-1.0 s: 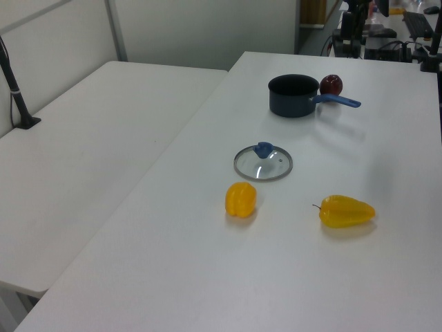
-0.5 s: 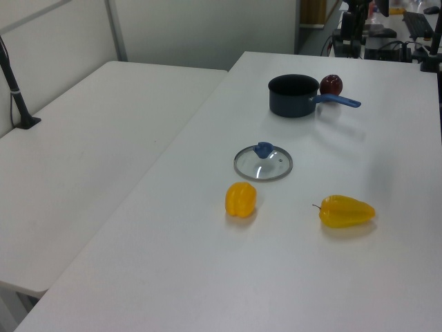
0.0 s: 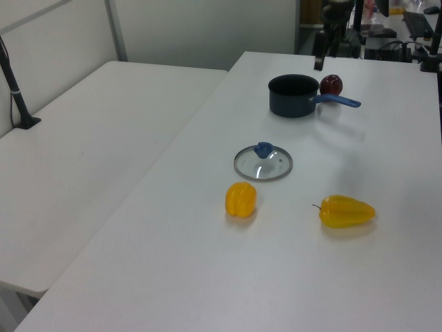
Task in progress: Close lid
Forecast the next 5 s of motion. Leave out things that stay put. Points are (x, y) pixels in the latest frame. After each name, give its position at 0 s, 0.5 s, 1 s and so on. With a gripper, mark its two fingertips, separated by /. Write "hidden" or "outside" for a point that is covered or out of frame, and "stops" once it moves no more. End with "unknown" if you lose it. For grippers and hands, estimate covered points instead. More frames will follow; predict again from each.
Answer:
glass lid with blue knob: (263, 162) (263, 162) (263, 162) (262, 162) (262, 153) (271, 108) (289, 77) (294, 74) (293, 78) (294, 82) (294, 84)
gripper: (332, 57)/(319, 70) (300, 99)/(284, 111) (277, 132)/(260, 145) (272, 146)/(255, 157) (267, 146)/(255, 155) (278, 91)/(264, 98) (301, 61)/(286, 66) (302, 62)/(288, 66) (302, 67)/(288, 71) (303, 71)/(288, 74) (304, 72)/(288, 76)

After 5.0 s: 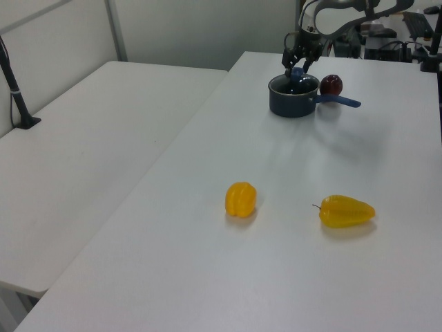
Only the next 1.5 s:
gripper: (304, 72)/(288, 76) (306, 61)/(286, 68) (303, 58)/(284, 72) (316, 59)/(302, 74)

